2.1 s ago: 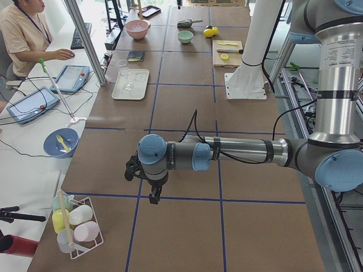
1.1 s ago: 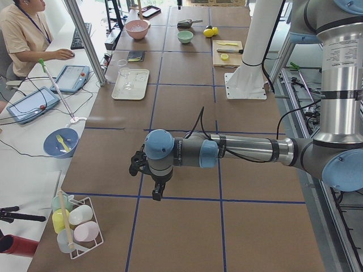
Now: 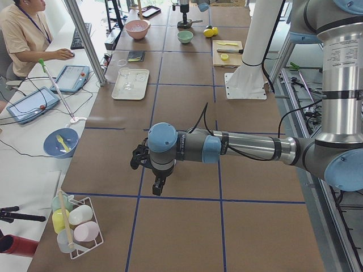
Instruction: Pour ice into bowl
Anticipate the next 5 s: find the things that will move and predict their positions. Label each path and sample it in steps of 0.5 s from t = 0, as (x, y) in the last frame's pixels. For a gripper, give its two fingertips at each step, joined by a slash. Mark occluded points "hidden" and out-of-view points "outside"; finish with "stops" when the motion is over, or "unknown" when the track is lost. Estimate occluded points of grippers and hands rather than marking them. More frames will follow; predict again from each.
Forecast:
green bowl: (185, 37) (185, 37) (185, 37) (184, 37) (183, 38) (183, 60) (182, 77) (182, 84) (181, 91) stops
robot's left gripper: (160, 191)/(167, 171) (159, 191)/(166, 171) (159, 191)/(166, 171) (159, 191)/(166, 171) (159, 190)/(166, 170) (157, 186)/(164, 166) (151, 183)/(161, 164) (148, 180)/(159, 162) (150, 174)/(161, 157) (152, 151)/(162, 135) (163, 143)/(171, 127)
robot's right gripper: (185, 29)/(184, 25) (186, 33)/(186, 29) (187, 35)/(187, 32) (186, 35)/(186, 34) (183, 35)/(183, 35) (183, 56)/(183, 56) (186, 79)/(187, 78) (186, 86)/(186, 86) (185, 88)/(187, 85) (177, 73)/(182, 69) (177, 61)/(182, 58)

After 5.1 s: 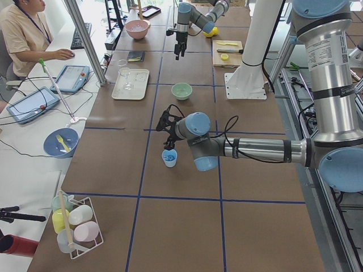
robot's left gripper: (166, 144)/(173, 128) (171, 154)/(175, 138) (178, 157)/(180, 141) (182, 164)/(182, 149) (179, 165)/(180, 150) (176, 163)/(176, 149) (170, 164)/(171, 150) (166, 164)/(166, 150) (165, 165)/(165, 151) (164, 168)/(164, 154) (163, 167)/(163, 156)

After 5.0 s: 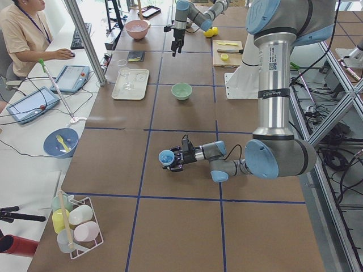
light blue cup: (167, 158) (165, 139) (166, 121) (172, 105) (178, 89) (179, 87) (180, 89) (180, 90) (181, 90) (181, 93) (181, 99)
robot's left gripper: (163, 167)/(163, 156) (162, 158)/(162, 148) (159, 123)/(162, 115) (161, 102)/(165, 98) (171, 93)/(176, 92) (173, 88)/(177, 91) (174, 86)/(178, 93) (175, 85)/(179, 94) (175, 86)/(179, 95) (175, 87)/(179, 97) (174, 89)/(179, 98)

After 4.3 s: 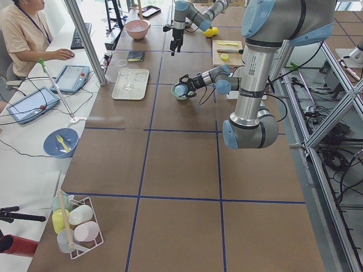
light blue cup: (181, 90) (181, 96) (181, 102) (181, 108) (181, 120) (181, 128) (180, 132) (176, 141) (176, 149) (175, 156) (175, 157)
robot's left gripper: (175, 87)/(179, 97) (175, 87)/(179, 96) (174, 95)/(179, 103) (175, 111)/(180, 115) (178, 125)/(179, 123) (179, 136)/(178, 131) (178, 141)/(176, 134) (174, 152)/(171, 144) (172, 164)/(170, 155) stops

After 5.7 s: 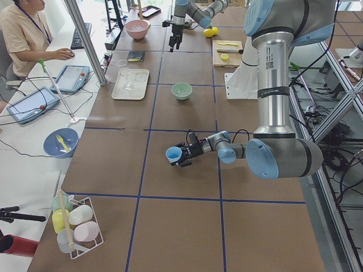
robot's left gripper: (171, 164)/(168, 155) (172, 165)/(169, 152) (172, 164)/(170, 151) (175, 164)/(173, 151) (179, 161)/(178, 148) (185, 161)/(185, 148) (192, 163)/(193, 149) (194, 168)/(197, 153) (193, 184)/(198, 168) (185, 180)/(192, 165) (157, 171)/(166, 158)
robot's right gripper: (172, 53)/(177, 50) (172, 53)/(177, 50) (172, 52)/(177, 49) (172, 51)/(177, 49) (172, 51)/(177, 48) (172, 51)/(177, 48) (172, 50)/(178, 48) (172, 50)/(178, 48) (173, 51)/(179, 49) (180, 60)/(185, 58) (184, 71)/(188, 68)

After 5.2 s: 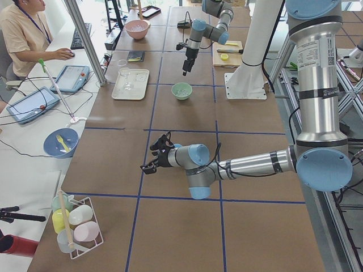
green bowl: (181, 91) (181, 91) (181, 91) (182, 83) (183, 71) (184, 59) (184, 48) (183, 39) stops
robot's left gripper: (142, 167)/(152, 155) (128, 167)/(139, 155) (128, 168)/(139, 155) (129, 169)/(140, 156) (131, 173)/(141, 159) (136, 180)/(146, 166) (137, 180)/(147, 166) (140, 179)/(150, 165) stops
robot's right gripper: (185, 76)/(189, 73) (183, 87)/(188, 82) (181, 90)/(185, 85) (183, 88)/(184, 88) (185, 75)/(185, 75) (186, 56)/(186, 56) (186, 46)/(186, 46) (183, 36)/(183, 36) stops

